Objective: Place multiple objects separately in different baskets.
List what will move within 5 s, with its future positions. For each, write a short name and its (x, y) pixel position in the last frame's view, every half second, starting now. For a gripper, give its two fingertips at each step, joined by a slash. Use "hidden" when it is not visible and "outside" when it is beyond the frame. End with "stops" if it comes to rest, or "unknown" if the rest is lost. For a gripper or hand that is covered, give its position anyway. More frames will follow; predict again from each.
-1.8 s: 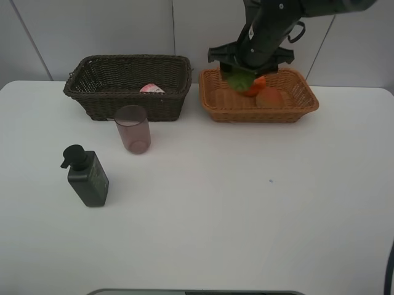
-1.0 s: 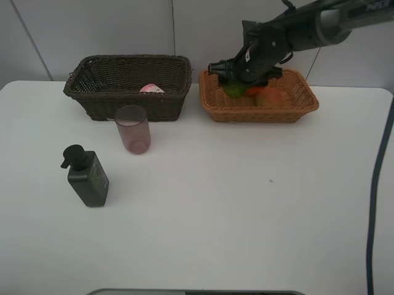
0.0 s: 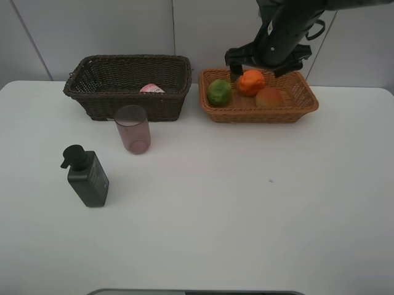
right gripper: (235, 80)/(277, 77) (310, 96)/(365, 99) outside outside outside outside outside outside outside outside outside

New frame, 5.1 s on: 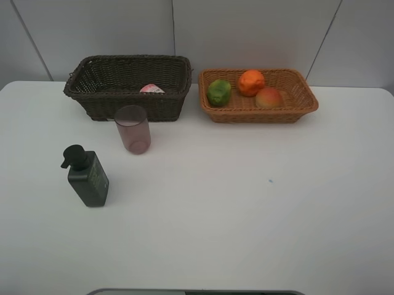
dark green pump bottle: (87, 176) (87, 176) (87, 176) (87, 176) (87, 176) (87, 176) (87, 176) (87, 176) (88, 177) (88, 177) (73, 140)
left gripper: outside outside outside (29, 142)/(78, 145) (51, 151)/(98, 155) (60, 160)/(106, 163) (67, 171)/(111, 173) (70, 174)/(112, 176) (74, 174)/(103, 175) (75, 173)/(100, 175) (60, 136)/(87, 138)

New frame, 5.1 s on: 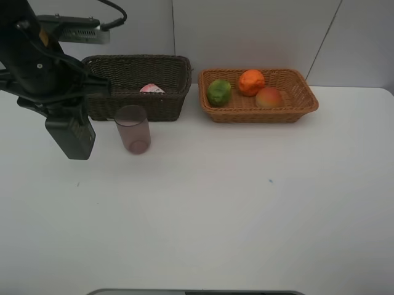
dark green pump bottle: (68, 127) (49, 65) (73, 53) (100, 52) (110, 67) (117, 76) (124, 83) (130, 90) stops
left gripper: (54, 122)/(82, 124) (33, 58)/(63, 62) (60, 49)/(84, 49) (91, 52)/(110, 49) (101, 65)/(119, 63) (97, 69)/(120, 68) (87, 69)/(118, 68) (77, 70)/(115, 70) (63, 80)/(104, 85) (77, 113)/(117, 119) (87, 106)/(126, 105)

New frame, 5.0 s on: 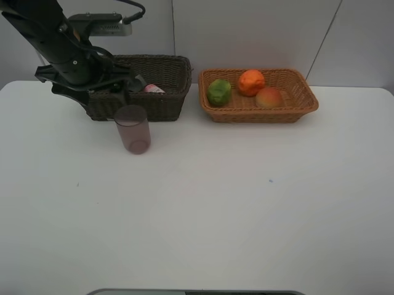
translucent pink cup: (133, 129) (133, 129) (133, 129) (129, 125) (125, 121) (121, 117) (98, 79) (86, 47) (106, 76) (107, 82) (101, 78)
left gripper: (86, 105)/(126, 104) (94, 116)/(131, 114) (101, 127)/(137, 124) (102, 122)/(128, 120) (103, 117)/(119, 116) (103, 113)/(111, 111) (80, 75)/(87, 73) (68, 45)/(73, 43) (90, 70)/(96, 68) (91, 75)/(97, 72) (78, 63)/(98, 63)

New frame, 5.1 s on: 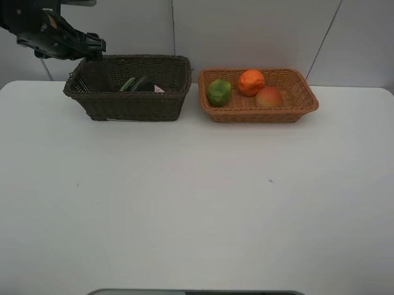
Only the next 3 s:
left gripper: (75, 60)/(98, 61) (16, 33)/(64, 35) outside outside outside outside outside

